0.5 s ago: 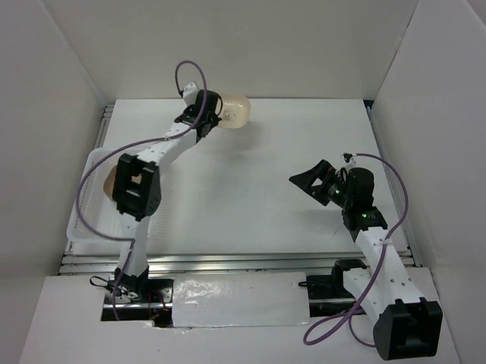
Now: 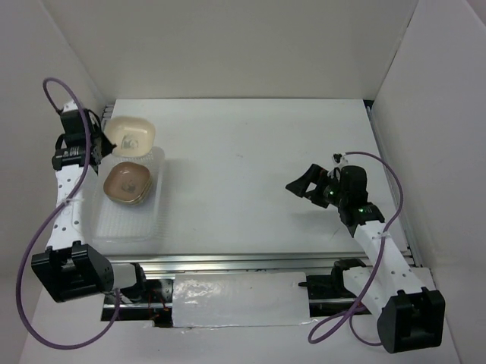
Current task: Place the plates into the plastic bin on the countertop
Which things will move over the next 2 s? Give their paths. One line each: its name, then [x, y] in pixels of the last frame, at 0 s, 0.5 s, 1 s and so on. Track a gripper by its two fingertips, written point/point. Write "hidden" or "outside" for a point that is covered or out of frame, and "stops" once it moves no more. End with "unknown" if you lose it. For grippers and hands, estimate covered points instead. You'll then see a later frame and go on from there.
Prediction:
cream square plate: [130, 136] [130, 168] [127, 181] stops
robot's left gripper: [107, 146]/[107, 146] [102, 171]/[102, 171] [83, 178]/[107, 163] [85, 161]/[117, 153] [98, 215]/[125, 200]
robot's right gripper: [287, 185]/[304, 193] [282, 192]/[299, 198] [281, 192]/[298, 198] [304, 173]/[328, 178] [354, 214]/[381, 214]

